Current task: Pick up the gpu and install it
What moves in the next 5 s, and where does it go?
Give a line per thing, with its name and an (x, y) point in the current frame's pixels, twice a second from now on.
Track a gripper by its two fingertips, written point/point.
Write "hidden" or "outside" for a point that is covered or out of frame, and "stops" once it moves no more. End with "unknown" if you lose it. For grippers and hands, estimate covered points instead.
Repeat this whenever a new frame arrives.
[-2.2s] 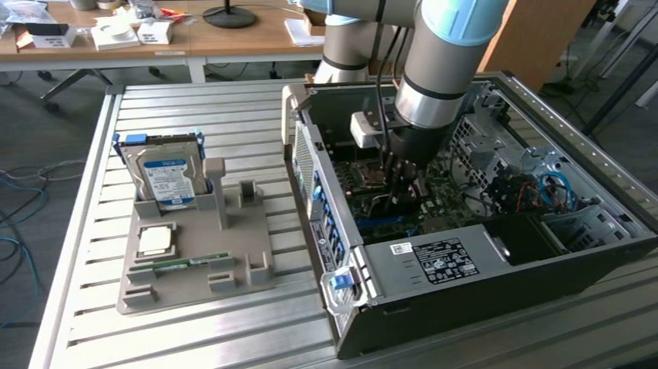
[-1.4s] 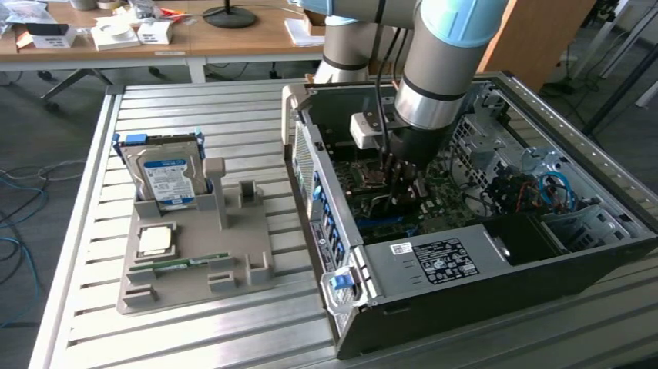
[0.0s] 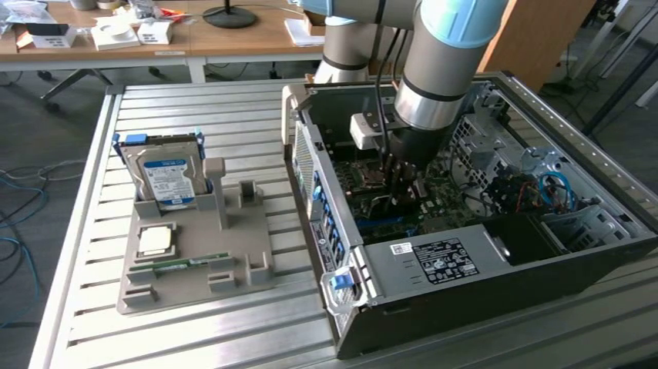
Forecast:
gripper: (388, 198)/(392, 206) (388, 197)/(393, 208) (389, 194)/(394, 206) (391, 186)/(397, 197) (395, 176)/(401, 187) (398, 165)/(405, 177) (401, 155)/(408, 167) (404, 149)/(410, 161) stops

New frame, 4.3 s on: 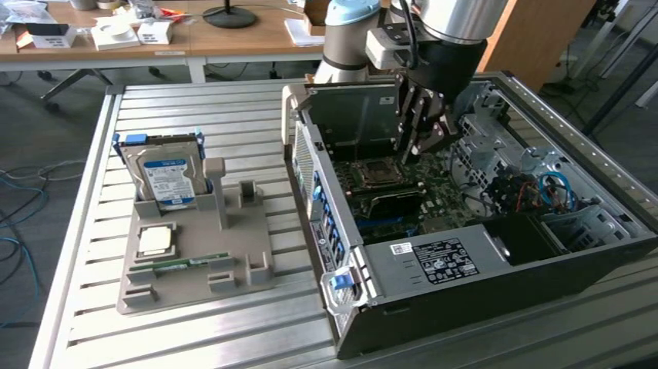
gripper: (404, 149)/(410, 161) (404, 149)/(410, 161) (407, 155)/(407, 155) (405, 158)/(406, 159) (404, 162)/(404, 162) (403, 165)/(403, 165) (402, 169)/(402, 169) (401, 173)/(401, 173) (399, 176)/(400, 176) stops

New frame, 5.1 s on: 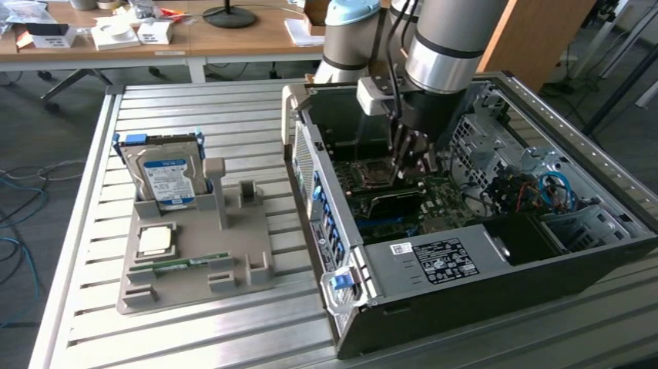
gripper: (398, 181)/(398, 182) (397, 184)/(397, 184) (396, 185)/(396, 185) (396, 186)/(396, 186) (393, 185)/(394, 186) (389, 186)/(390, 186) stops

